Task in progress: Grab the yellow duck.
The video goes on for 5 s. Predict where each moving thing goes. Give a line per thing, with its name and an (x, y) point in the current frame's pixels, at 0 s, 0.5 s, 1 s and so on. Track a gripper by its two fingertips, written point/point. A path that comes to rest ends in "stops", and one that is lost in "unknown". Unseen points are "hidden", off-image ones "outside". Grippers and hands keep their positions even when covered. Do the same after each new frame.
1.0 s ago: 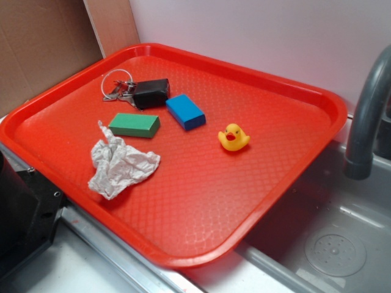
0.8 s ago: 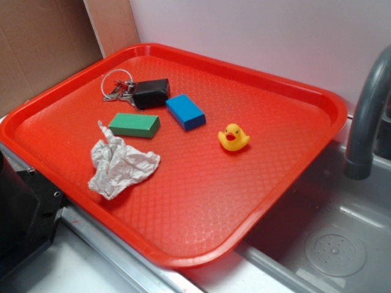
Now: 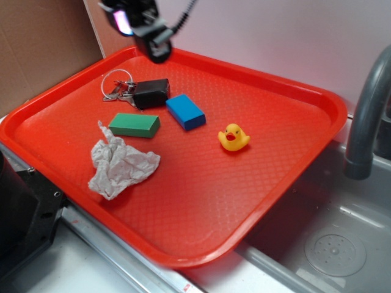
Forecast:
yellow rubber duck: (233, 138) (233, 138) (233, 138) (230, 137) (214, 131) (207, 132) (196, 129) (198, 129) (210, 124) (211, 123) (210, 131)
blue block: (186, 112) (186, 112) (186, 112) (186, 112) (186, 112) (186, 112) (186, 112) (186, 112) (190, 112) (196, 107) (197, 107)
green block: (134, 125) (134, 125) (134, 125) (134, 125) (134, 125) (134, 125) (134, 125) (136, 124) (146, 121) stops
robot's right gripper: (135, 38)/(160, 58) (196, 68)/(214, 91) (212, 87)/(228, 112) (227, 109)/(242, 136) (256, 135)/(270, 165) (232, 123)/(246, 154) (176, 96)/(201, 120) (154, 113)/(197, 119) (181, 119)/(217, 125) (198, 121)/(215, 125) (198, 94)/(208, 99)

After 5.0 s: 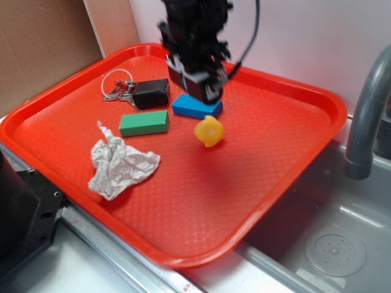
yellow rubber duck: (210, 131) (209, 131) (209, 133) (208, 134) (185, 156) (185, 156) (185, 156) (186, 155) (192, 151) (172, 114) (145, 42)
blue block: (197, 107) (198, 106) (203, 99) (209, 92) stops
robot's right gripper: (198, 94)/(208, 99) (189, 81)/(206, 93) (221, 120)/(244, 140) (230, 134)/(249, 149) (202, 127)/(228, 147) (184, 132)/(214, 153) (156, 136)/(187, 157) (155, 142)/(185, 163) (199, 157)/(222, 171) (185, 129)/(205, 142) (158, 47)/(178, 58)

